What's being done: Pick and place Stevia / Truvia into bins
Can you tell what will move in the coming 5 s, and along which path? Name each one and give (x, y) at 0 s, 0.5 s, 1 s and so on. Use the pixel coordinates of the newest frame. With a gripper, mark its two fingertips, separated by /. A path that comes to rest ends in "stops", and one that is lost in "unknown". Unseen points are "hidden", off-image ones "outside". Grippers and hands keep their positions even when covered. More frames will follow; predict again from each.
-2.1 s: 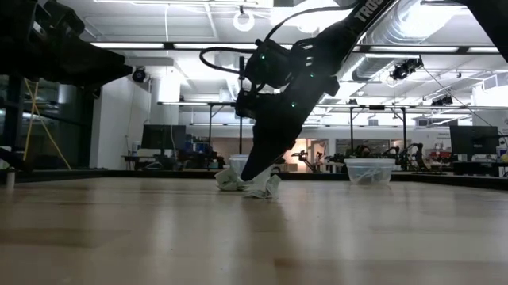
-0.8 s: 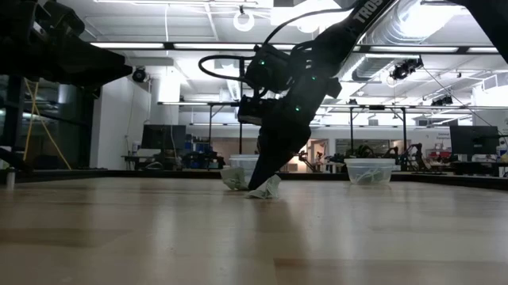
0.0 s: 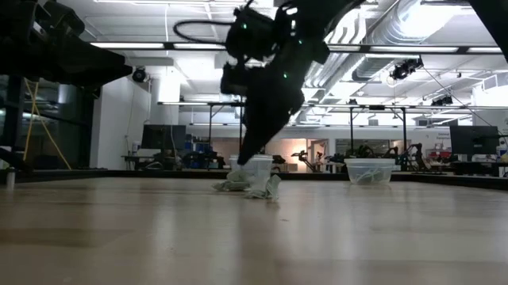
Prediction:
green and white sweetener packet: (231, 186) (231, 186) (230, 186) (228, 179) (237, 162) (252, 150) (250, 169) stops
green and white sweetener packet: (237, 180) (237, 180) (237, 180) (237, 180) (237, 180) (237, 180) (237, 180) (236, 180) (235, 180) (297, 179) (309, 178)
robot's right gripper: (241, 161)/(241, 161) (228, 162)/(227, 159) (225, 183)/(223, 179) (228, 184)/(228, 184) (230, 130)/(230, 130) (251, 143)/(251, 143) (241, 133)/(238, 140) (240, 164)/(240, 165) (240, 176)/(241, 177) (299, 146)/(299, 146) (325, 141)/(325, 141)

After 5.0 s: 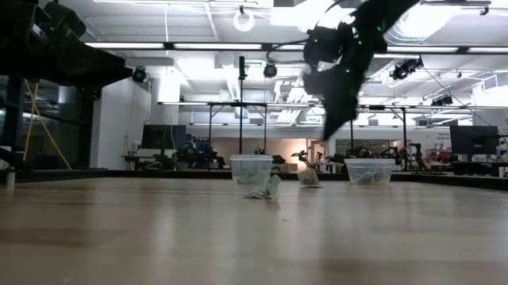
green and white sweetener packet: (309, 178) (309, 179) (309, 179) (328, 141) (351, 159) (367, 171) stops
crumpled sweetener packet: (265, 189) (265, 189) (265, 189) (265, 189) (265, 189) (265, 189) (265, 189) (261, 186) (246, 166) (247, 146) (252, 155)
robot's right gripper: (325, 141)/(325, 141) (303, 165)/(304, 164) (308, 180)/(309, 179) (331, 142)/(331, 142) (365, 153)/(365, 153) (312, 110)/(314, 118) (273, 123)/(264, 129) (270, 186)/(261, 185) (266, 187)/(265, 187) (246, 132)/(246, 132) (249, 133)/(251, 132)

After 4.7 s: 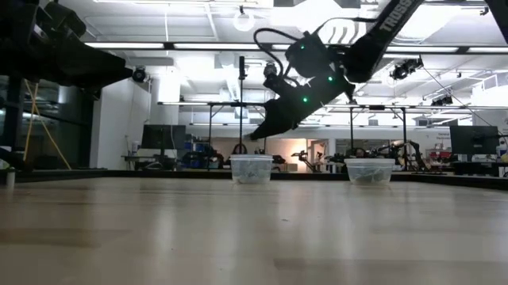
crumpled sweetener packet: (251, 138) (252, 166) stops
robot's left gripper: (123, 106)/(115, 98) (123, 106)/(115, 98) (123, 106)/(115, 98) (125, 101)/(117, 93) (125, 98)/(117, 90) (124, 95)/(115, 87) (114, 89)/(109, 86) (118, 105)/(104, 97) stops
robot's right gripper: (250, 136)/(250, 136) (246, 124)/(249, 125) (319, 88)/(318, 91) (377, 65)/(376, 65) (394, 77)/(394, 77) stops

